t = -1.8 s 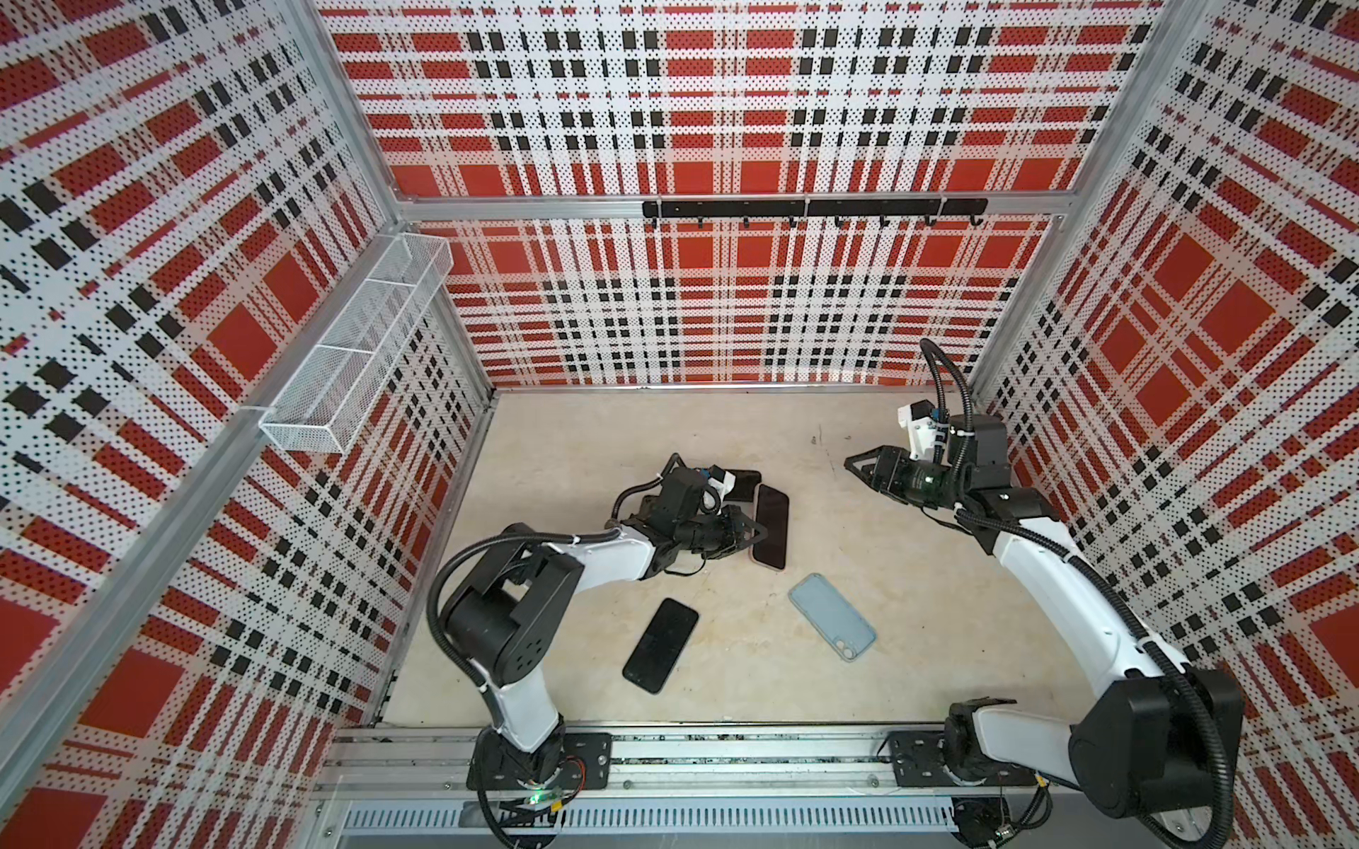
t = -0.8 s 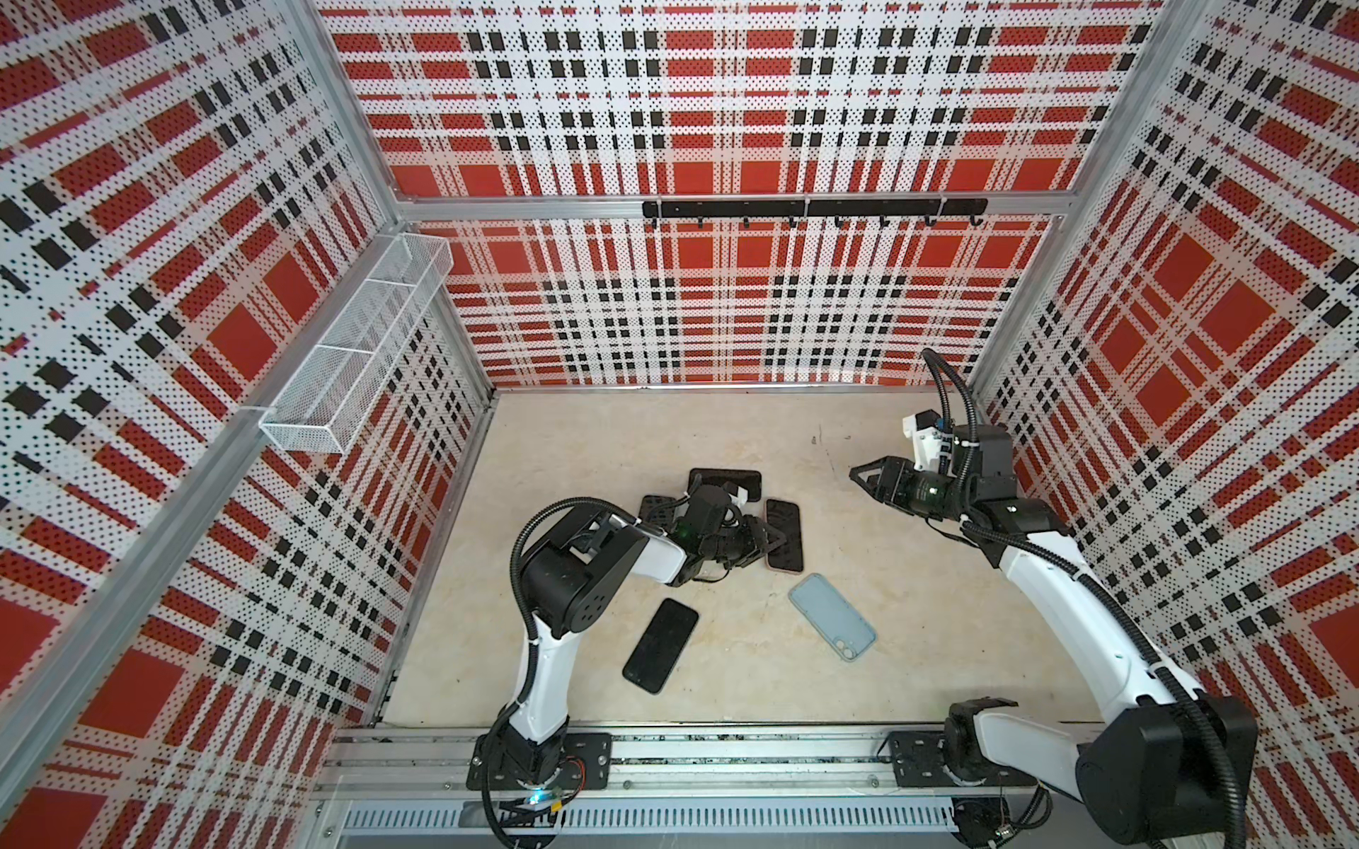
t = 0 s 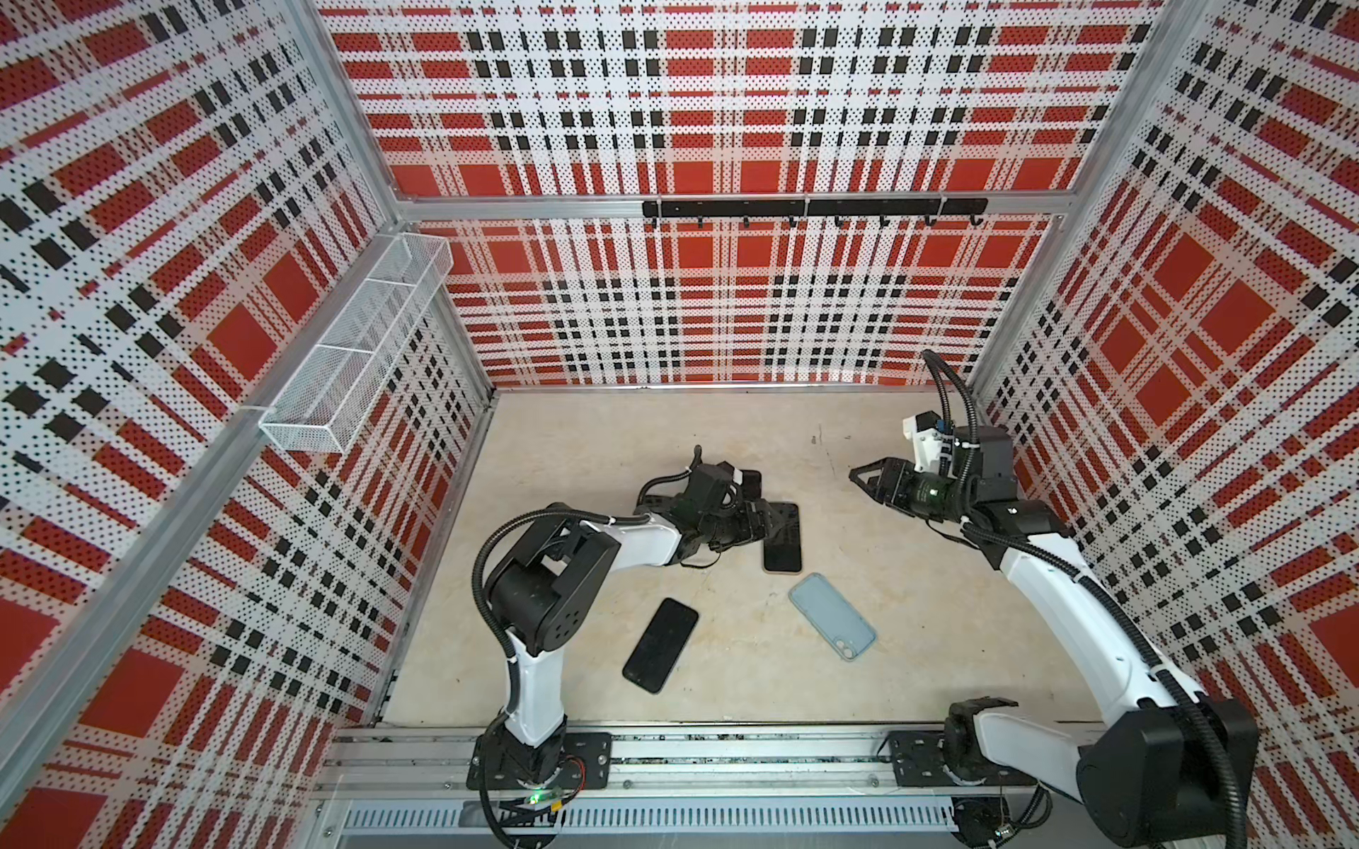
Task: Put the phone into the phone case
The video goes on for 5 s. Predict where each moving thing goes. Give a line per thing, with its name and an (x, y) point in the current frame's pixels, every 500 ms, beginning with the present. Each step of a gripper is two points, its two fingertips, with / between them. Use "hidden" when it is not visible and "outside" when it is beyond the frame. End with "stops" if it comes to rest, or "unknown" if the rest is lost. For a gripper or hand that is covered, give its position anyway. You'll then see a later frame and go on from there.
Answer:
black phone: (660, 645) (660, 645) (660, 645) (660, 645) (660, 645) (660, 645) (663, 645) (674, 641) (708, 621) (740, 602) (754, 596)
robot's left gripper: (749, 532)/(782, 523) (689, 439)/(745, 448) (584, 491)/(632, 475) (574, 588)/(622, 557) (599, 643)/(656, 635) (629, 647)/(683, 658) (638, 644)/(685, 657) (648, 643)/(687, 655) (690, 611)/(725, 630) (718, 594)/(749, 621) (723, 594)/(752, 624)
robot's right gripper: (852, 475)/(868, 482) (853, 494)/(875, 503) (857, 528)/(885, 538) (826, 576)/(861, 579) (796, 583)/(834, 584) (795, 577)/(834, 579) (793, 580)/(832, 582) (795, 577)/(834, 579) (810, 562)/(849, 568) (778, 579)/(806, 587) (757, 589)/(773, 594)

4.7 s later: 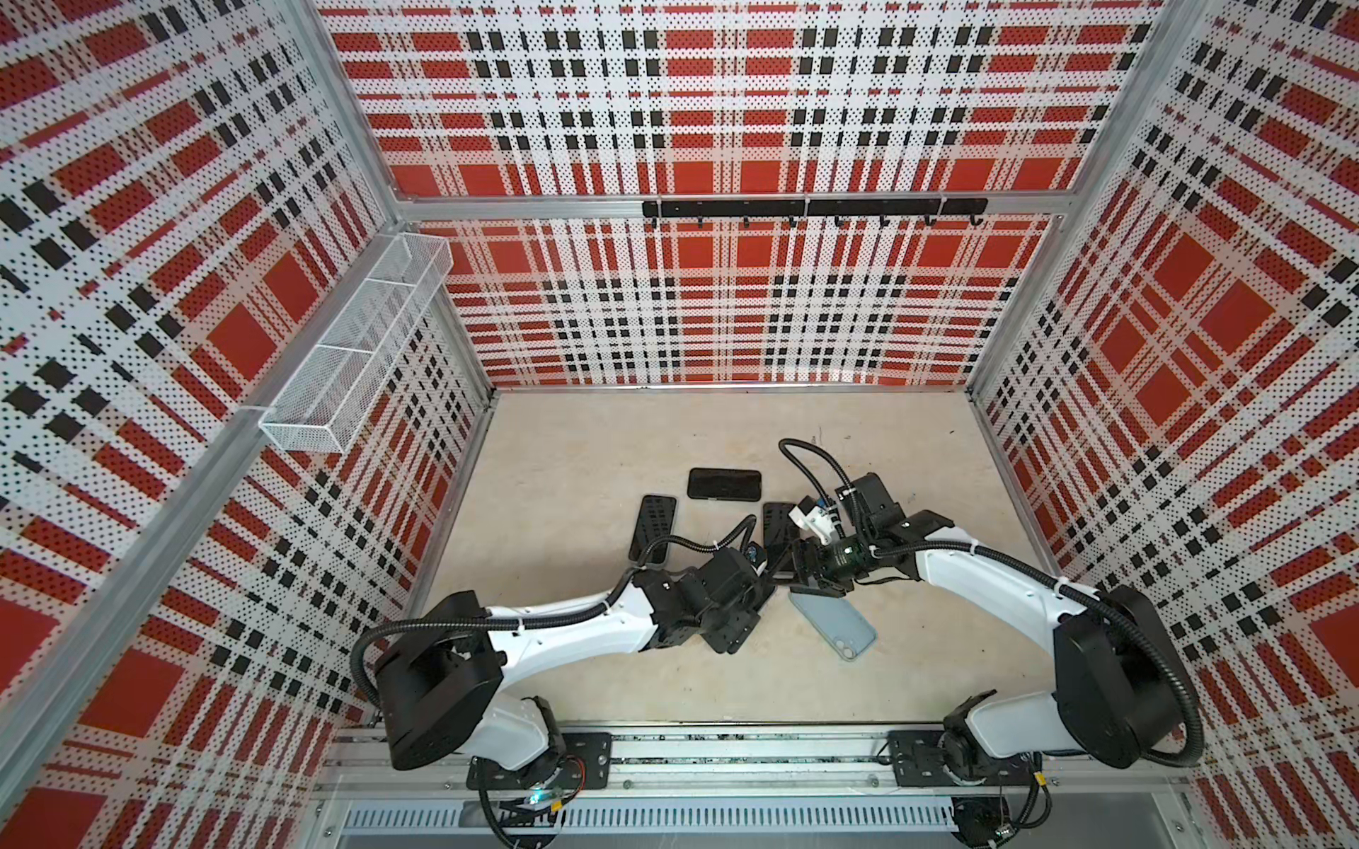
black phone: (750, 596) (757, 595) (761, 594) (762, 594) (772, 583) (798, 553) (905, 549) (945, 572) (948, 576) (947, 573) (928, 565)
light blue phone case: (832, 616) (832, 616) (832, 616) (832, 616) (832, 616) (832, 616) (832, 616) (832, 616) (835, 616) (838, 616) (794, 619)
robot's left gripper: (719, 596)/(749, 623) (728, 597)/(756, 628) (735, 598)/(759, 633) (733, 598)/(757, 634) (730, 590)/(758, 629) (716, 560)/(758, 607) (740, 550)/(788, 584) (785, 580)/(823, 609) (780, 580)/(807, 601) (800, 589)/(805, 594) (767, 615)/(767, 615)
robot's right gripper: (768, 582)/(791, 589) (753, 585)/(768, 590) (745, 581)/(753, 584) (752, 591)/(755, 592) (754, 587)/(756, 588) (793, 540)/(794, 541) (919, 527)/(922, 528) (960, 560)/(964, 562) (960, 562)/(963, 564) (955, 555)/(959, 557) (952, 553)/(956, 554)

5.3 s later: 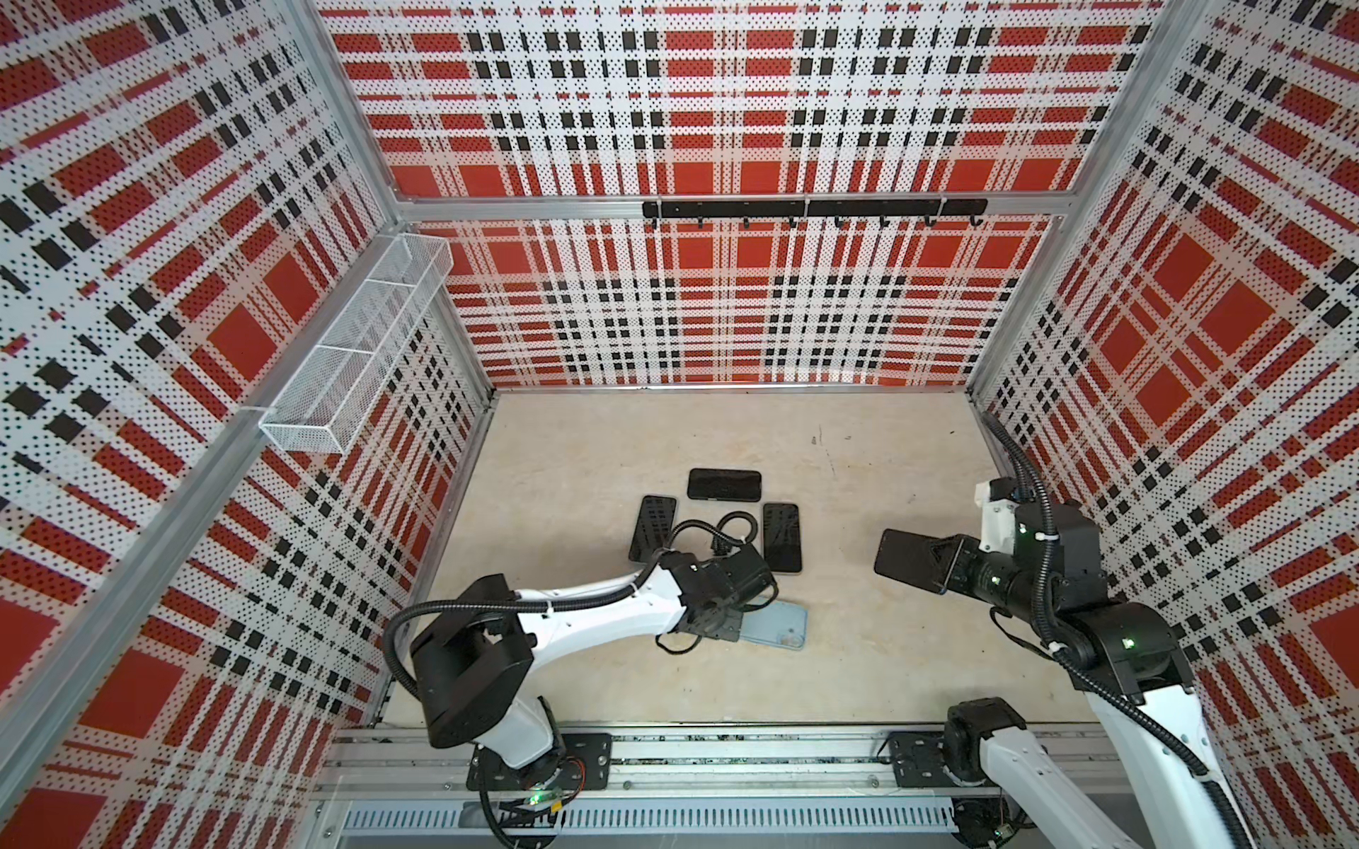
black phone: (915, 560) (865, 572) (827, 580) (774, 599) (733, 606) (715, 609) (705, 611) stops
light blue phone case: (764, 622) (731, 619) (717, 618) stops
robot's left gripper: (713, 617)/(713, 617) (676, 626)/(676, 626) (669, 625)/(676, 625) (636, 585)/(689, 574) (645, 631)/(686, 607) (658, 634)/(696, 609) (661, 626)/(699, 602) stops
robot's right gripper: (926, 545)/(929, 546) (876, 559)/(878, 560) (842, 565)/(844, 566) (789, 582)/(791, 583) (739, 591)/(741, 592) (727, 595)/(729, 596) (716, 597)/(718, 598) (716, 598)/(721, 600) (723, 602)/(747, 607) (730, 595)/(765, 599) (735, 613)/(758, 614)

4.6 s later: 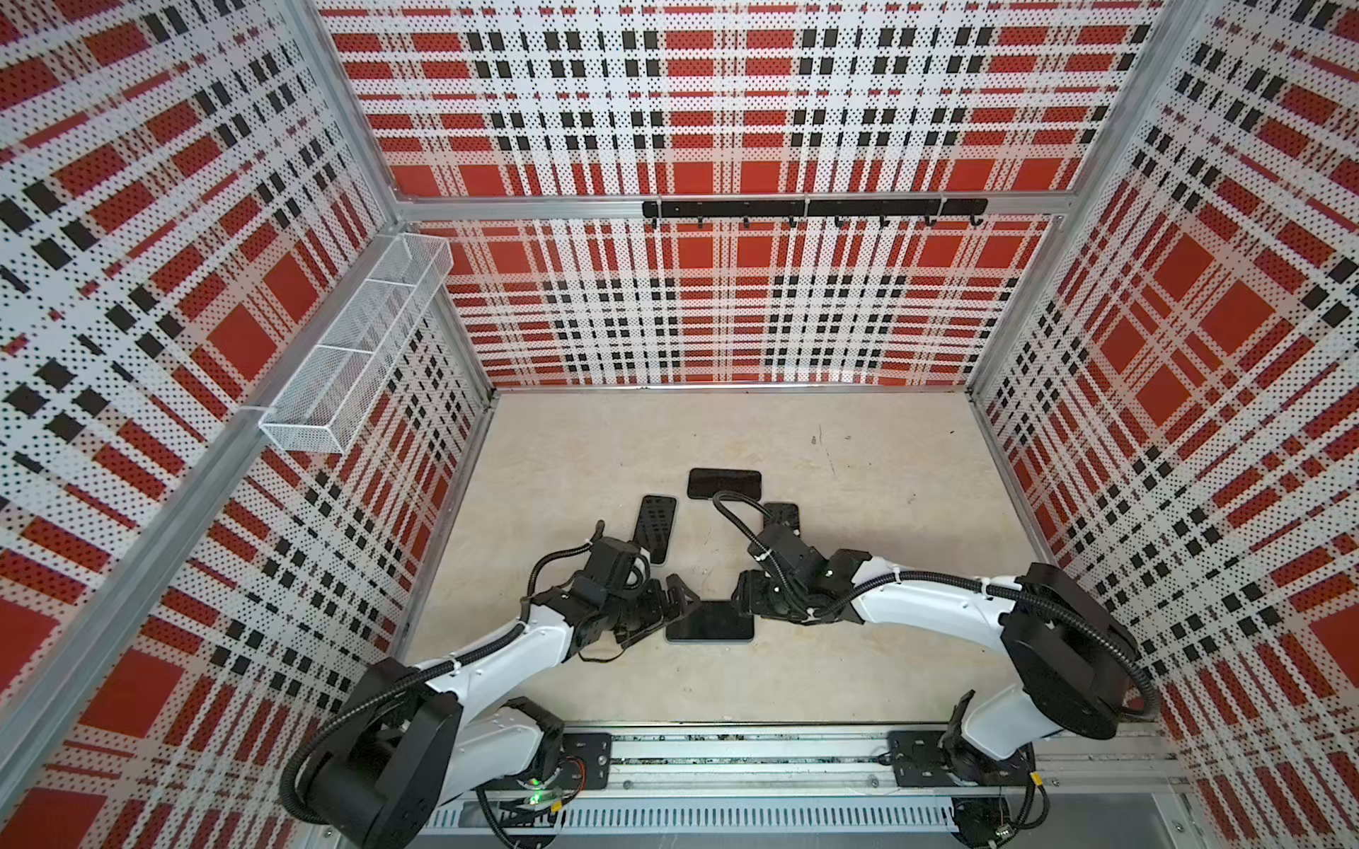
black phone: (709, 620) (709, 620) (709, 619) (708, 618) (707, 618) (705, 618) (705, 618) (710, 612) (709, 605) (715, 587) (727, 560)
light blue phone case: (709, 622) (709, 622) (709, 620) (708, 619) (707, 618) (705, 618) (705, 618) (710, 613) (709, 607) (715, 589) (727, 562)
robot's left gripper: (659, 624)/(697, 602) (660, 622)/(698, 601) (661, 621)/(700, 600) (666, 614)/(704, 593) (666, 609)/(705, 588) (650, 615)/(693, 596) (656, 621)/(698, 603) (666, 619)/(697, 605) (668, 618)/(698, 604) (668, 618)/(698, 604) (657, 577)/(691, 560)
robot's right gripper: (735, 600)/(765, 603) (734, 612)/(761, 613) (743, 621)/(761, 621) (743, 619)/(752, 618) (747, 610)/(750, 609) (735, 617)/(761, 615) (731, 622)/(758, 626) (717, 618)/(735, 624) (730, 614)/(740, 617) (730, 607)/(733, 607) (756, 576)/(759, 577)

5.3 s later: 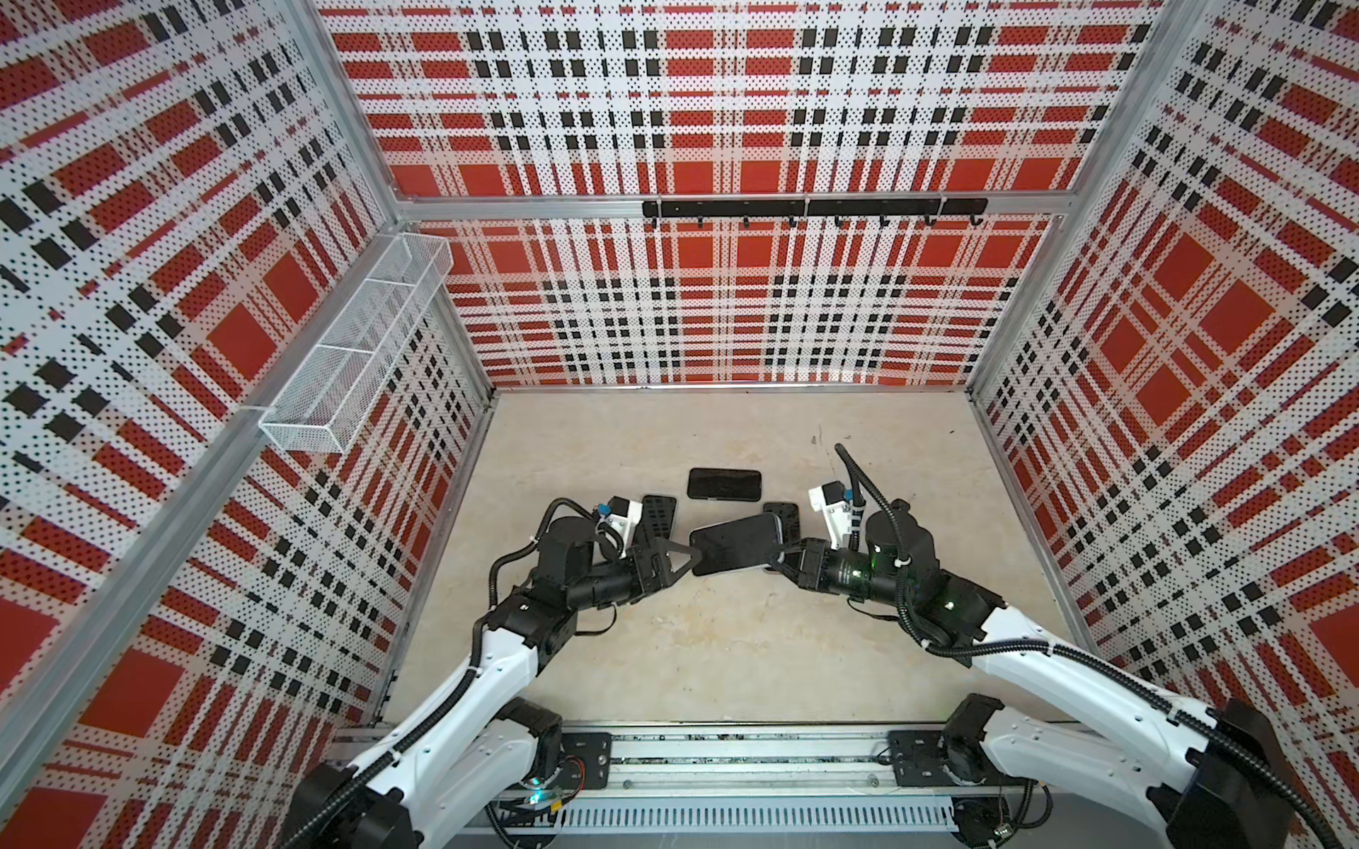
robot's left gripper: (672, 569)/(698, 555) (693, 555)/(702, 551) stops
robot's right gripper: (764, 555)/(767, 556) (752, 555)/(754, 556) (755, 543)/(760, 548) (757, 515)/(761, 520) (760, 509)/(761, 511) (749, 506)/(751, 511) (753, 509)/(755, 511) (754, 523)/(756, 525) (759, 522)/(759, 523) (756, 533)/(757, 534) (759, 533)/(760, 534)

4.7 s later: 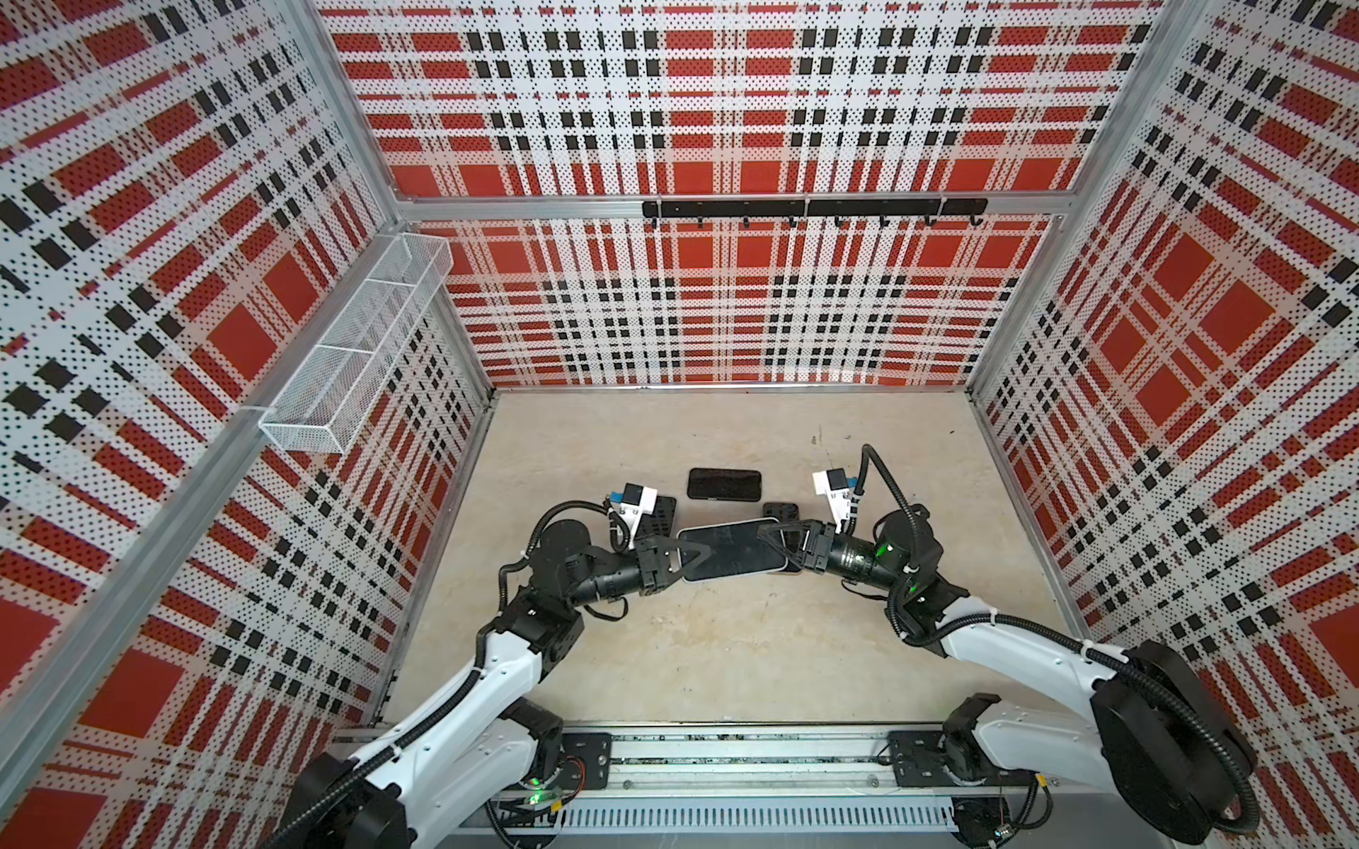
black phone: (733, 550) (733, 558) (724, 597) (706, 604) stops
light blue phone case: (733, 550) (733, 558) (724, 597) (706, 604) stops
robot's left gripper: (706, 550)/(706, 549) (688, 549)/(698, 538) (633, 555)/(663, 541) (614, 571)/(653, 556) (614, 572)/(653, 556) (614, 572)/(653, 557) (597, 563)/(641, 547) (515, 540)/(571, 517) (516, 526)/(567, 512) (552, 496)/(602, 497) (553, 493)/(603, 495)
robot's right gripper: (759, 532)/(759, 533) (762, 541)/(763, 542) (750, 581)/(751, 582) (724, 587)/(726, 588) (730, 592)/(732, 594) (739, 597)/(749, 603) (746, 573)/(769, 580) (899, 488)/(942, 497) (907, 523)/(947, 527) (890, 488)/(942, 489) (888, 491)/(939, 491)

